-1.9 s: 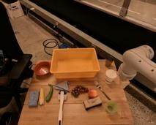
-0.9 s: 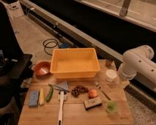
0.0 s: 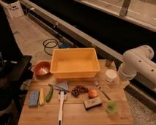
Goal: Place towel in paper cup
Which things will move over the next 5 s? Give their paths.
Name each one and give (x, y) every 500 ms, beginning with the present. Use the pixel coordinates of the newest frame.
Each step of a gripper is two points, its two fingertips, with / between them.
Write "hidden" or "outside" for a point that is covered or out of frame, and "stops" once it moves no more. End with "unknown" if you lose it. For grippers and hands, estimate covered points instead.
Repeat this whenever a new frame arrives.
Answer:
robot's right gripper: (121, 89)/(117, 74) (121, 89)/(117, 74) (121, 88)/(117, 74) (117, 87)/(111, 73) (101, 90)/(92, 76) (99, 91)/(89, 78) (91, 85)/(80, 75) (78, 83)/(66, 76) (77, 83)/(65, 76) (73, 83)/(61, 77) (67, 85)/(54, 81)

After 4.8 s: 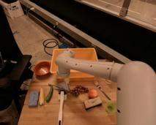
grey-blue towel: (62, 87) (62, 87) (62, 87) (63, 87) (64, 86) (68, 85) (72, 83) (78, 83) (83, 82) (89, 82) (98, 78)
robot's right gripper: (68, 84)/(56, 79) (66, 86)/(54, 82) (67, 87)/(55, 83) (67, 88)/(56, 84) (63, 87)/(60, 86) (62, 85)/(61, 85) (67, 81)/(66, 81) (80, 82)/(79, 82) (90, 82)/(89, 81) (90, 82)/(89, 81) (97, 78)/(97, 77)

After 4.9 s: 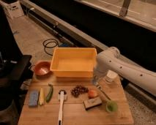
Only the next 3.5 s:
grey-blue towel: (95, 80) (109, 72) (109, 68) (110, 70) (111, 72) (111, 73) stops
robot's right gripper: (95, 79)/(94, 79) (110, 72)/(109, 71) (110, 67)/(109, 66) (111, 68)/(110, 68) (111, 71)/(111, 70) (111, 73)/(110, 72) (112, 77)/(108, 70) (114, 80)/(107, 68)

